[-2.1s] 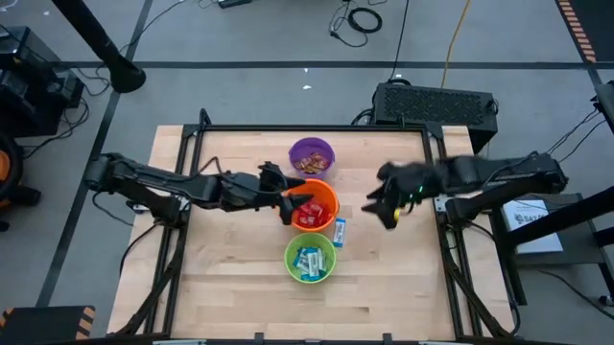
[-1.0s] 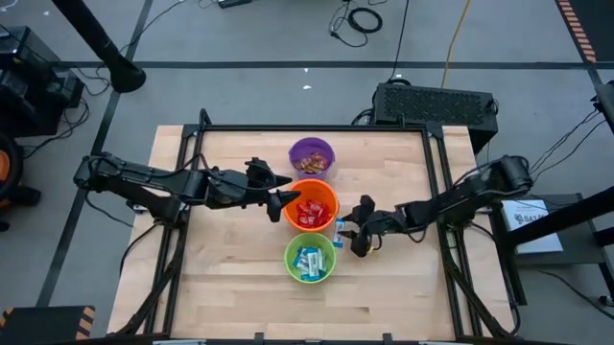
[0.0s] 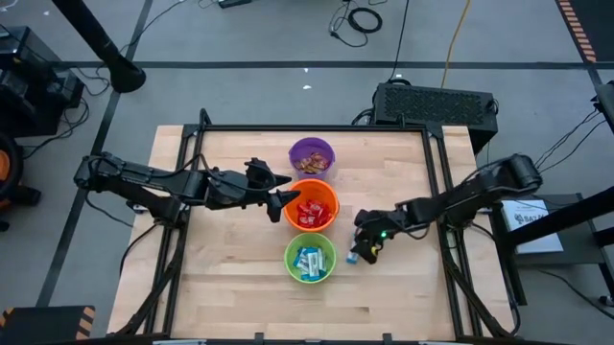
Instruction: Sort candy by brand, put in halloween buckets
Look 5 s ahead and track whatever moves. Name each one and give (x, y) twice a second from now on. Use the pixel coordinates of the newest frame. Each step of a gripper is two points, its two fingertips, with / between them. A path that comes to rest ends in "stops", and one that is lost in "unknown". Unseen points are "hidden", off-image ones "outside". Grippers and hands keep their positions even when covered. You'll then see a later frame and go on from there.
blue and white candy bar: (355, 250) (356, 250) (356, 253) (354, 255) (352, 256) (353, 256) (353, 256) (352, 257) (352, 251) (354, 219) (375, 202)
robot's right gripper: (351, 250)/(354, 241) (373, 245)/(369, 231) (365, 247)/(361, 237) (366, 250)/(365, 247) (365, 257)/(364, 253) (367, 259)/(361, 242) (366, 253)/(363, 246) (365, 252)/(365, 252) (364, 251)/(364, 251) (364, 227)/(364, 227) (382, 186)/(382, 186)

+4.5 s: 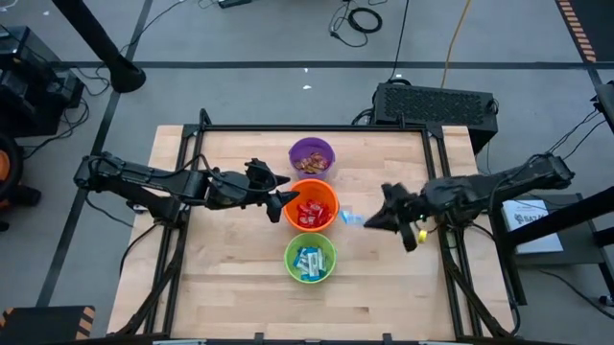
blue and white candy bar: (354, 219) (375, 202) (397, 184) (418, 167) (372, 201) (325, 235) (314, 255) (313, 262) stops
robot's left gripper: (290, 179)/(299, 192) (292, 179)/(300, 192) (294, 173)/(302, 185) (294, 172)/(302, 185) (299, 180)/(304, 196) (284, 200)/(283, 219) (274, 206)/(274, 224) (274, 201)/(274, 219) (275, 197)/(275, 197) (267, 195)/(267, 195) (244, 198)/(244, 198)
robot's right gripper: (364, 227)/(364, 227) (382, 186)/(382, 186) (418, 181)/(418, 181) (419, 184)/(419, 184) (393, 198)/(393, 198) (335, 243)/(335, 243) (321, 261)/(321, 257) (340, 222)/(339, 215) (372, 202)/(372, 202) (374, 213)/(374, 213) (371, 205)/(371, 205)

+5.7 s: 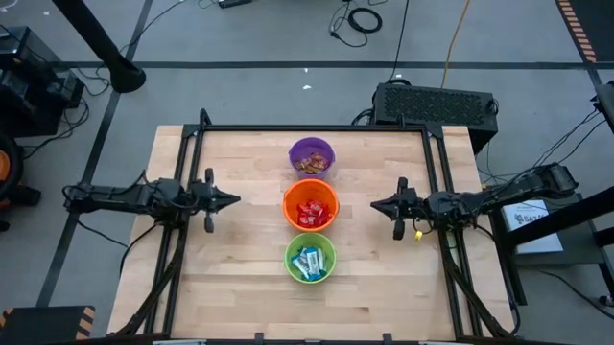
robot's left gripper: (240, 200)/(240, 200) (236, 208)/(236, 208) (240, 213)/(240, 213) (241, 206)/(241, 206) stops
robot's right gripper: (371, 204)/(371, 204) (372, 210)/(372, 210) (372, 211)/(372, 211) (377, 217)/(377, 217) (386, 208)/(386, 208) (389, 203)/(389, 203) (388, 197)/(388, 197) (385, 201)/(385, 201) stops

